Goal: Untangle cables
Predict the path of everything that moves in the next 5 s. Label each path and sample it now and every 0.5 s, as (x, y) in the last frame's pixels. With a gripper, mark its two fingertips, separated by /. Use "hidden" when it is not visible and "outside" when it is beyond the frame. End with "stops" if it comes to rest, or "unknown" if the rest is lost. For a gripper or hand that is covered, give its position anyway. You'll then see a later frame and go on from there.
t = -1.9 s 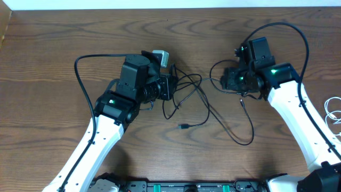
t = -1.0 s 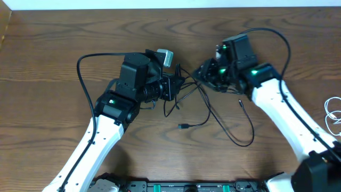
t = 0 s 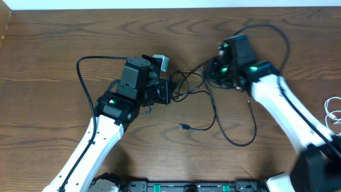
short black cable: (201, 96) (207, 99) (212, 103) (216, 106) (216, 106) (216, 106) (215, 104) (213, 99) (206, 77) (228, 53) (243, 45)
long black cable: (212, 96) (213, 95) (215, 93) (216, 92) (216, 92) (216, 92) (216, 92) (216, 92) (215, 91) stops
robot's left gripper: (172, 85)/(175, 85) (162, 83)/(167, 83) (156, 88)/(174, 84) (154, 89)/(176, 84) stops
robot's right gripper: (205, 72)/(205, 72) (240, 66)/(240, 66) (247, 70)/(247, 70) (246, 71)/(265, 75) (230, 70)/(251, 73) (199, 94)/(221, 86) (194, 113)/(206, 106) (202, 103)/(202, 103) (208, 52)/(208, 52) (269, 28)/(269, 28) outside

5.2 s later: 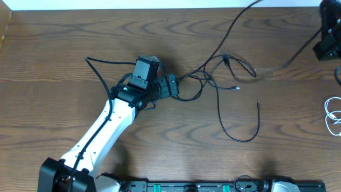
short black cable: (249, 45) (246, 77) (235, 105) (227, 125) (226, 130) (228, 128) (228, 127) (228, 126) (228, 126) (228, 126) (224, 119)
robot's right gripper: (321, 6)/(321, 6) (274, 55)/(274, 55) (239, 79)/(239, 79) (227, 104)/(228, 104) (221, 102)/(229, 100) (230, 102)/(258, 99) (245, 101)/(277, 106) (262, 113)/(291, 131) (239, 127)/(260, 139) (238, 129)/(255, 138) (244, 131)/(249, 134)

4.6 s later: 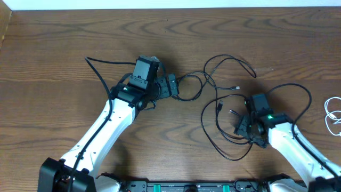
short black cable: (228, 126) (223, 117) (220, 114) (217, 110) (216, 109) (221, 96) (227, 83) (211, 107) (206, 118) stops
robot's right gripper: (239, 130)/(255, 138) (245, 131)/(247, 132) (243, 128)/(243, 128) (245, 113)/(245, 113) (241, 112)/(241, 112) (240, 95)/(240, 95) (261, 54)/(261, 54) (233, 89)/(233, 89) (204, 107)/(208, 106) (187, 127)/(206, 114) (188, 137)/(204, 123)

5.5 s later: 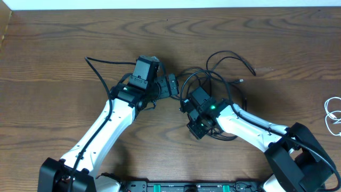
short black cable: (212, 109) (209, 88) (245, 50) (289, 33) (307, 38) (310, 47) stops
robot's right gripper: (194, 129)/(194, 129) (198, 93)/(198, 93) (241, 41)/(241, 41) (318, 23)/(318, 23) (318, 40)/(318, 40) (304, 56)/(313, 54) (286, 54)/(310, 47) (255, 46)/(282, 42) (206, 77)/(227, 72) (195, 79)/(216, 71) (192, 80)/(210, 74)

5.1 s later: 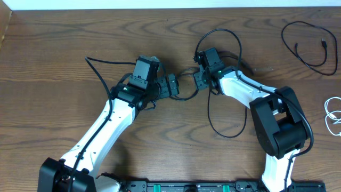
long black cable: (215, 86) (214, 74) (225, 56) (221, 62) stops
robot's right gripper: (197, 79)/(207, 76) (206, 68)/(206, 68) (234, 23)/(234, 23) (232, 59)/(236, 58) (238, 39)/(266, 35) outside (253, 13)/(291, 2) (261, 41)/(301, 31) (279, 62)/(321, 53) (266, 40)/(288, 36) (229, 41)/(229, 41)

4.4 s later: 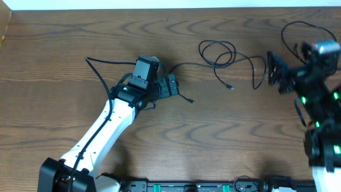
long black cable: (221, 64) (221, 64) (221, 64) (221, 64) (221, 64) (225, 62) (236, 59) (241, 57) stops
robot's right gripper: (269, 50)/(297, 44) (238, 36)/(238, 36) (209, 55)/(209, 55) (200, 54)/(200, 54) (195, 64)/(195, 64) (196, 63)/(196, 63) (221, 55)/(221, 55) (234, 47)/(234, 47) outside (279, 19)/(279, 19) (289, 56)/(289, 56)

